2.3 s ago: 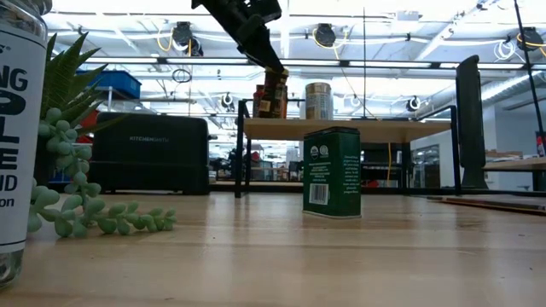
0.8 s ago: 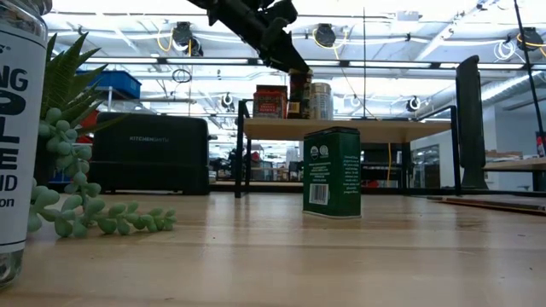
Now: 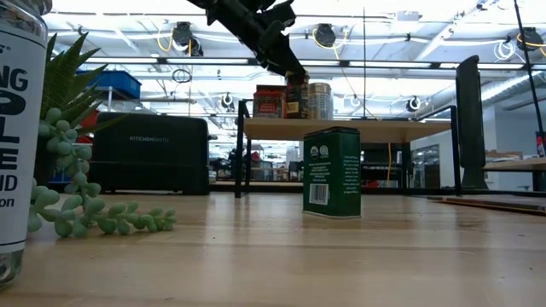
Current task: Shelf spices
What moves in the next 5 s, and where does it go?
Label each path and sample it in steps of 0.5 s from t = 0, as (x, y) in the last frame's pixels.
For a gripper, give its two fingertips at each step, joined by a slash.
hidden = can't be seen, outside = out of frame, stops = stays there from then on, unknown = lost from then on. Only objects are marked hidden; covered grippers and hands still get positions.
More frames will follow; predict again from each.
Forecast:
robot's left gripper: (300, 79)/(304, 74) (302, 77)/(305, 72) (302, 76)/(306, 72) (302, 67)/(305, 62) (303, 59)/(306, 53) (308, 53)/(310, 46) (309, 21)/(308, 9) (307, 6)/outside outside outside outside

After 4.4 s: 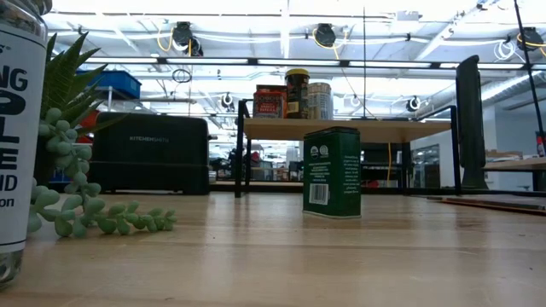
robot's left gripper: outside outside outside outside outside outside outside outside outside (236, 26)/outside (239, 54)/(229, 29)
robot's right gripper: outside outside outside outside outside outside outside outside outside outside/(347, 18) (369, 28)/(334, 50)

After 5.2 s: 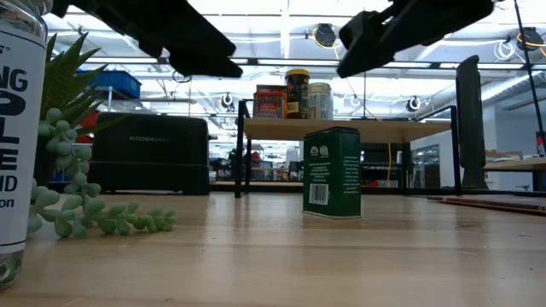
green black pepper tin: (332, 172) (332, 172) (332, 172) (327, 172) (323, 172) (320, 172) (309, 172) (302, 172) (298, 172) (293, 172) (286, 172)
robot's left gripper: (241, 75)/(231, 53) (265, 108)/(261, 92) (282, 137)/(284, 129) (282, 140)/(288, 132) (273, 152)/(279, 147) (273, 151)/(280, 147) (271, 165)/(280, 164) (274, 159)/(285, 157) (278, 154)/(289, 151) (261, 168)/(272, 174) (244, 158)/(254, 162)
robot's right gripper: (382, 52)/(344, 72) (377, 82)/(358, 103) (385, 124)/(370, 141) (366, 141)/(352, 157) (371, 133)/(355, 155) (330, 149)/(319, 171) (288, 109)/(281, 136) (344, 109)/(327, 138) (313, 149)/(307, 164) (288, 151)/(288, 161) (271, 135)/(273, 146)

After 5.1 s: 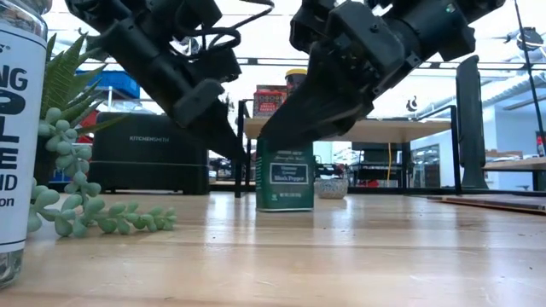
green black pepper tin: (285, 172) (282, 172) (282, 172) (282, 172) (282, 172) (282, 172) (283, 171) (292, 161) (299, 153) (301, 150) (303, 144)
robot's left gripper: (236, 160)/(244, 162) (242, 142)/(245, 133) (255, 146)/(262, 135) (271, 163)/(280, 163) (268, 169)/(275, 171) (271, 169)/(274, 170) (271, 168)/(274, 169) (282, 157)/(284, 157) (287, 152)/(289, 151) stops
robot's right gripper: (268, 135)/(270, 145) (266, 126)/(268, 138) (294, 137)/(290, 149) (316, 100)/(309, 118) (331, 110)/(324, 123) (310, 115)/(309, 121) (310, 128)/(307, 131) stops

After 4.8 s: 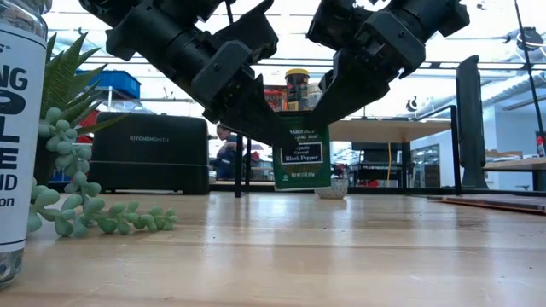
green black pepper tin: (301, 150) (305, 136) (309, 121) (319, 103) (338, 73) (355, 59) (362, 40) (364, 28) (362, 39) (359, 60) (356, 79)
robot's left gripper: (289, 149)/(291, 148) (288, 142)/(289, 140) (284, 134)/(284, 131) (283, 113)/(286, 108) (276, 101)/(277, 97) (273, 106)/(275, 102) stops
robot's right gripper: (308, 127)/(305, 130) (308, 126)/(305, 129) (311, 102)/(308, 107) (326, 86)/(323, 91) (348, 51)/(344, 58) (366, 42)/(362, 48) (368, 27)/(365, 32) (373, 8)/(371, 13) (362, 22)/(360, 27) (359, 38)/(357, 42) (362, 73)/(361, 76)

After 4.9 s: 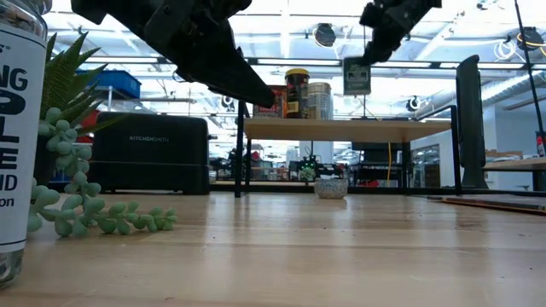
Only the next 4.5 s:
green black pepper tin: (357, 76) (353, 92) (350, 104) (349, 107) (351, 107) (353, 113) stops
robot's right gripper: (361, 65)/(359, 68) (358, 90)/(355, 93) (354, 94)/(351, 96) (352, 96)/(349, 98) (353, 96)/(351, 99) (353, 107)/(351, 112) (353, 103)/(350, 108) (353, 103)/(349, 110) (353, 98)/(350, 104) (358, 73)/(355, 80)

